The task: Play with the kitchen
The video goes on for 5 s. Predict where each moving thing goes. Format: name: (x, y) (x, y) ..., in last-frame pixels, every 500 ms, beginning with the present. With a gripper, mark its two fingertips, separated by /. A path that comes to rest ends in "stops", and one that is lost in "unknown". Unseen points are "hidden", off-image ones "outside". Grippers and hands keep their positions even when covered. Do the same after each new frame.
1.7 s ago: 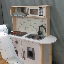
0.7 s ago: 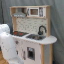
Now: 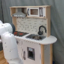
gripper: outside/(3, 36) outside/(3, 33) outside/(4, 31) (0, 26)/(4, 29) outside/(4, 26) outside/(3, 23) outside/(3, 19) outside/(2, 16) outside/(4, 13) (5, 11)/(10, 11) (13, 12)/(17, 12)

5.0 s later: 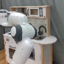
gripper: (13, 12)/(17, 12) (18, 13)/(22, 13) (20, 14)/(24, 14) (23, 13)/(28, 13) (26, 14)/(31, 14) (27, 14)/(32, 14) (28, 14)/(32, 14) (27, 14)/(31, 14) (27, 13)/(31, 14) (26, 13)/(30, 14) (26, 13)/(30, 13)

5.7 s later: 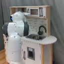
gripper: (27, 13)/(28, 13) (25, 12)/(29, 13) (27, 13)/(31, 13) (29, 13)/(29, 13) (28, 12)/(28, 12) (25, 12)/(30, 12) (25, 13)/(29, 13) (26, 13)/(30, 14) (27, 14)/(31, 14) (28, 14)/(28, 14) (27, 14)/(28, 14)

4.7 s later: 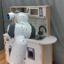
gripper: (28, 14)/(28, 14) (26, 14)/(29, 14) (27, 13)/(31, 14) (29, 13)/(31, 14) (29, 13)/(29, 13) (28, 13)/(30, 14) (27, 13)/(31, 13) (27, 13)/(31, 13) (29, 13)/(29, 13) (28, 13)/(28, 13) (27, 14)/(27, 14)

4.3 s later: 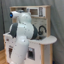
gripper: (28, 13)/(28, 13) (27, 14)/(27, 14) (26, 14)/(26, 14) (26, 14)/(26, 14) (22, 14)/(28, 14) (20, 14)/(25, 14) (20, 12)/(25, 12) (18, 11)/(23, 10) (15, 9)/(19, 9) (13, 7)/(17, 7) (12, 6)/(16, 7)

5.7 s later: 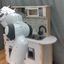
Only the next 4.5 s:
gripper: (11, 6)/(16, 8) (11, 6)/(15, 8) (11, 6)/(15, 9) (12, 6)/(16, 10) (13, 7)/(18, 12) (15, 7)/(19, 12) (16, 7)/(20, 12) (17, 8)/(21, 13) (18, 8)/(21, 14) (19, 9)/(22, 15)

